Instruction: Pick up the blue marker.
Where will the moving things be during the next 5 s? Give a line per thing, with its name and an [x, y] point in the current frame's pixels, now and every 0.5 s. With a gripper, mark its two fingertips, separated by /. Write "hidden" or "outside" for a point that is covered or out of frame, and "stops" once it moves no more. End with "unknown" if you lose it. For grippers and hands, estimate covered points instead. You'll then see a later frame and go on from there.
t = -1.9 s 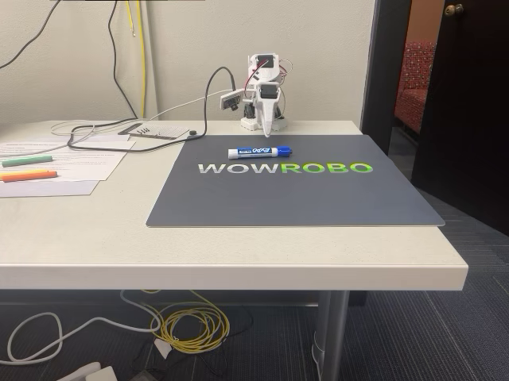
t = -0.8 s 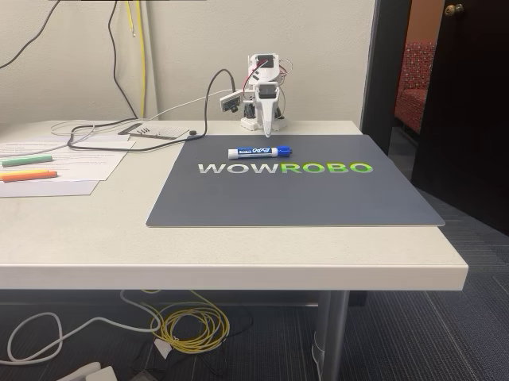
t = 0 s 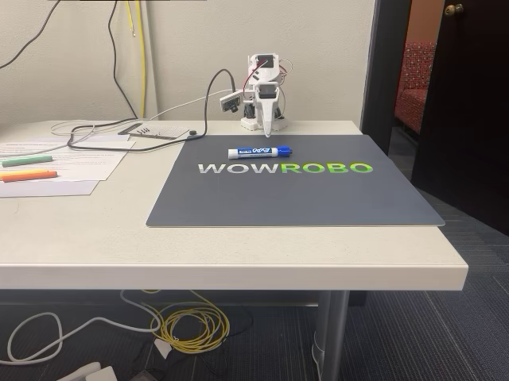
gripper: [268, 137]/[268, 137] [267, 130]/[267, 130] [256, 128]/[256, 127] [245, 138]/[245, 138] [245, 132]/[245, 132] [246, 138]/[246, 138] [248, 143]/[248, 143] [250, 149]/[254, 151] [253, 153]/[256, 156] stops

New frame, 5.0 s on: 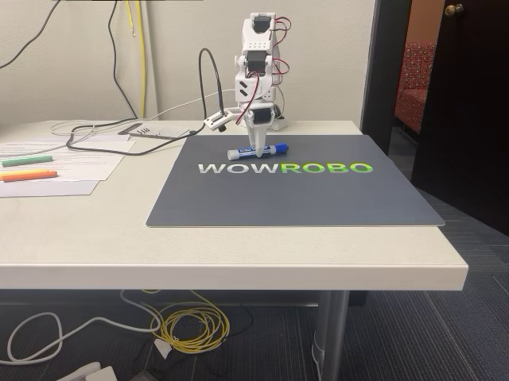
blue marker: [258, 152] [259, 146] [261, 134] [265, 119] [274, 103] [282, 92] [284, 92] [285, 91] [279, 88] [273, 80] [272, 75]
gripper: [255, 156]/[257, 158] [255, 156]/[256, 158] [259, 138]/[260, 140] [261, 125]/[262, 126] [272, 108]/[273, 107] [281, 97]/[282, 94] [283, 98]/[283, 95] [284, 98]/[284, 95] [277, 96]/[277, 92] [271, 88]/[270, 84] [270, 78]/[270, 74]

